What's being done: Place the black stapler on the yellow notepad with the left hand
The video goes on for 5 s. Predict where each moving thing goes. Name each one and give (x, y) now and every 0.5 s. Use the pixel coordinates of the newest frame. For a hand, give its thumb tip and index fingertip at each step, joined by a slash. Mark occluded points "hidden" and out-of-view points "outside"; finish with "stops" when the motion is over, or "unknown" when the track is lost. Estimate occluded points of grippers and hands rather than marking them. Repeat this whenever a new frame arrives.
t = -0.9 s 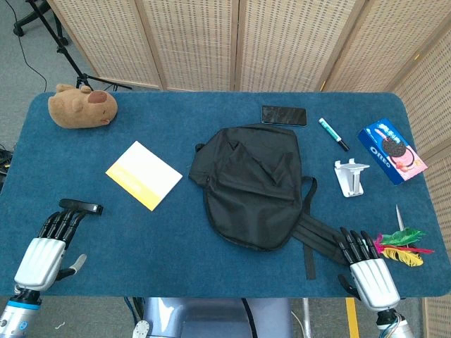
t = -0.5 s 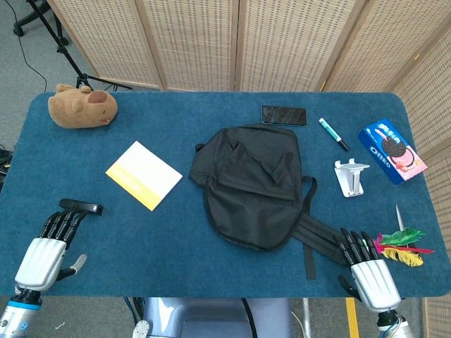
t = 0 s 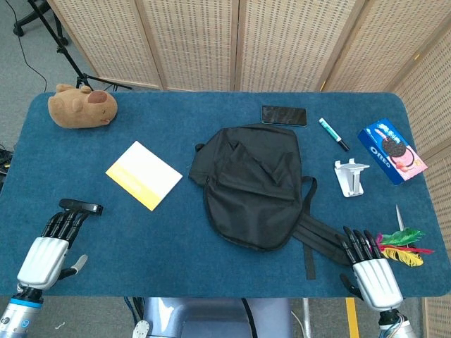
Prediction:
black stapler: (81, 206) (81, 206) (81, 206) (81, 206) (81, 206) (80, 211) (82, 206) (91, 196) (102, 183) (120, 179) (127, 178)
left robot hand: (86, 256)/(88, 213) (83, 239)/(92, 197) (77, 229)/(91, 195) (63, 223)/(75, 192) (73, 225)/(85, 196) (78, 223)/(86, 201) (81, 213)/(88, 197) (90, 202)/(97, 188) (101, 191)/(108, 175) (118, 189)/(127, 171) (126, 188)/(135, 171)

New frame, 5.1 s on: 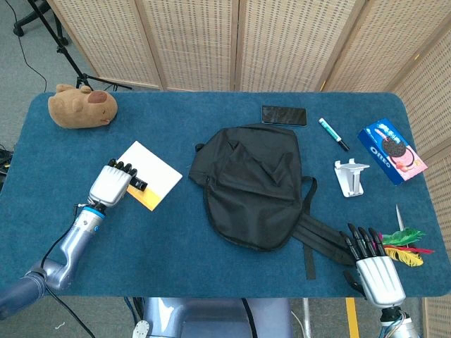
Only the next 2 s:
left robot hand: (127, 188)/(136, 171) (125, 187)/(139, 158) (122, 183)/(135, 151) (104, 232)/(117, 190) (85, 267)/(99, 218)

